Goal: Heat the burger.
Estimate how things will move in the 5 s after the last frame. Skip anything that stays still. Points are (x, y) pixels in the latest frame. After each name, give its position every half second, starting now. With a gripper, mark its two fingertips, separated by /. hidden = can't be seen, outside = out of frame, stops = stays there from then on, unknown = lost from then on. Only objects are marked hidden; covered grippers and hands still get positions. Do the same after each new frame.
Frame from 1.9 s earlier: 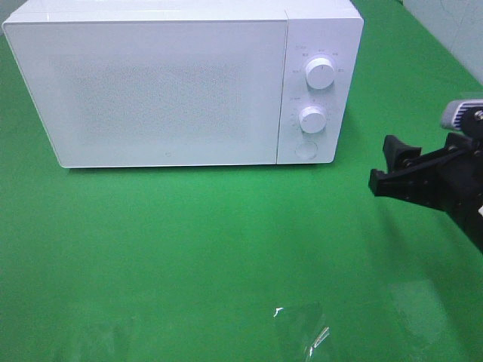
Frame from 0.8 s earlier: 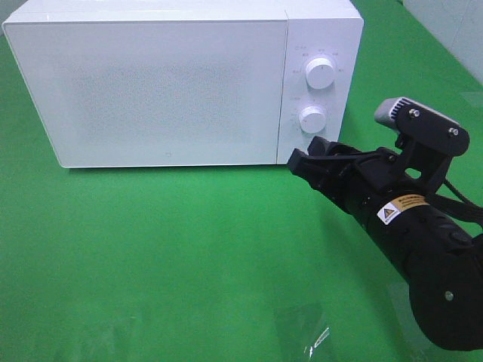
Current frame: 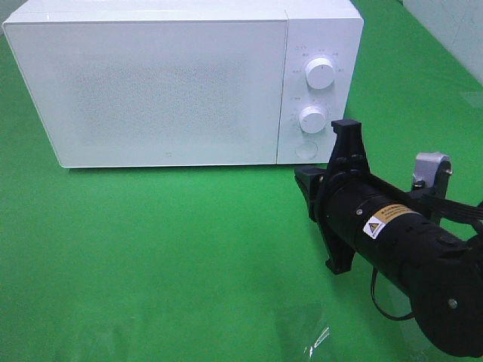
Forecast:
white microwave door: (154, 94) (154, 94) (154, 94) (154, 94) (154, 94) (154, 94) (152, 103) (128, 130) (95, 158) (78, 166) (78, 166)
right gripper: (297, 172)/(302, 178) (312, 173)/(315, 179) (309, 158)/(312, 164) (303, 150)/(307, 155) (304, 148)/(308, 152) (305, 147)/(308, 152) (303, 145)/(306, 150) (303, 145)/(306, 149) (303, 144)/(306, 149) (296, 149)/(300, 154) (277, 157)/(282, 158)

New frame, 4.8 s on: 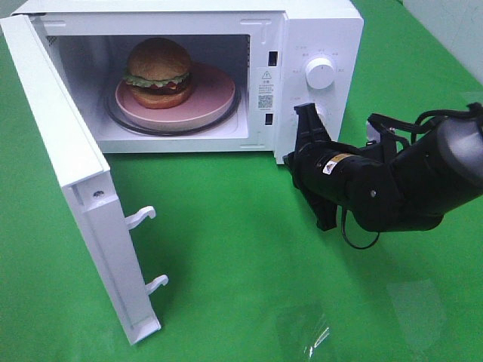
right gripper: (285, 157)/(290, 161) (265, 158)/(270, 152) (266, 187)/(270, 177) (287, 211)/(293, 201) (296, 201)/(308, 192) (305, 191)/(323, 183) (285, 181)/(305, 174) (259, 173)/(278, 166) (231, 163)/(252, 156) (205, 154)/(228, 148) (200, 149)/(222, 144)

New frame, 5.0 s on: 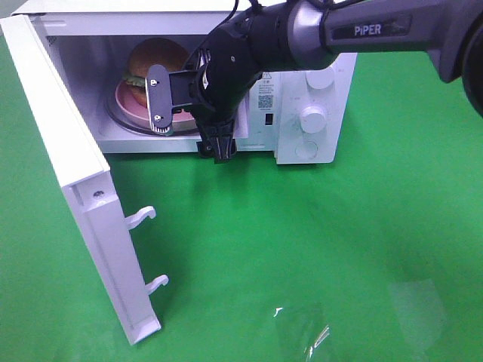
pink plate: (175, 96) (175, 96) (175, 96) (178, 96) (183, 97) (187, 101) (185, 106) (181, 108) (183, 119) (204, 132) (237, 145)
burger with lettuce: (158, 73) (158, 73) (158, 73) (163, 73) (169, 74) (171, 78) (166, 84) (159, 85) (157, 97) (176, 108) (209, 118)
right gripper: (200, 149)/(222, 144) (191, 150)/(213, 145) (187, 153)/(209, 147) (190, 135)/(200, 139) (196, 121)/(196, 133) (200, 121)/(200, 133) (206, 115)/(205, 129) (216, 105)/(213, 121) (224, 111)/(222, 129) (249, 121)/(247, 138) (288, 131)/(285, 148)

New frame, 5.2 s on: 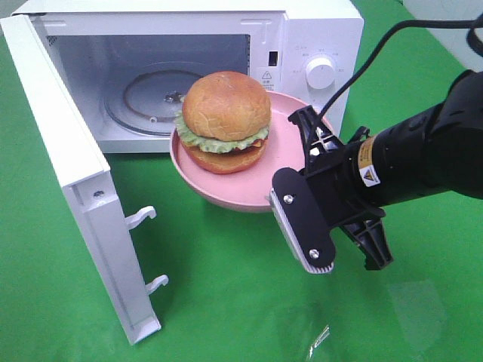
pink plate: (253, 151) (318, 195) (392, 197) (458, 193) (481, 191) hidden hidden hidden hidden (481, 255) (481, 259)
burger with lettuce: (224, 122) (285, 161) (367, 155) (450, 155) hidden hidden hidden hidden hidden hidden hidden
right gripper: (306, 135)/(303, 152) (376, 171)/(373, 189) (452, 170)/(452, 187) outside outside outside outside outside (481, 245)/(481, 264) (466, 258)/(460, 275) (452, 268)/(439, 286)

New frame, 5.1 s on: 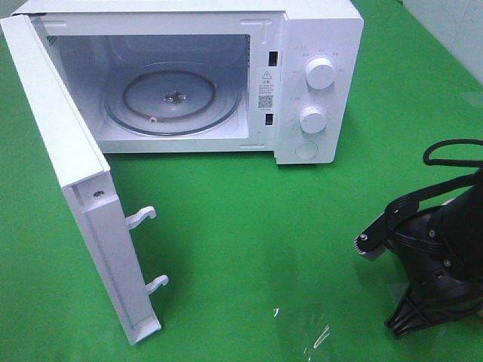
right gripper: (451, 270)/(436, 288) (458, 259)/(421, 268) (466, 241)/(429, 256) outside outside outside outside outside outside outside outside

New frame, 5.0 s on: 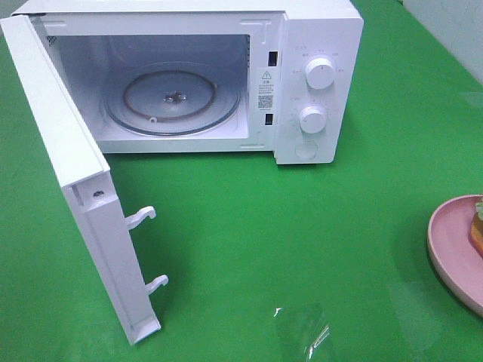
white microwave door: (78, 166) (78, 166) (78, 166) (78, 166) (83, 164) (111, 147) (150, 109) (153, 98) (154, 96) stops
left gripper: outside outside outside outside (26, 127)/(32, 170) (69, 129)/(73, 171) (116, 113)/(125, 149) (161, 96)/(177, 127) (190, 82)/(209, 109) (210, 88)/(230, 112) (231, 93)/(252, 115)

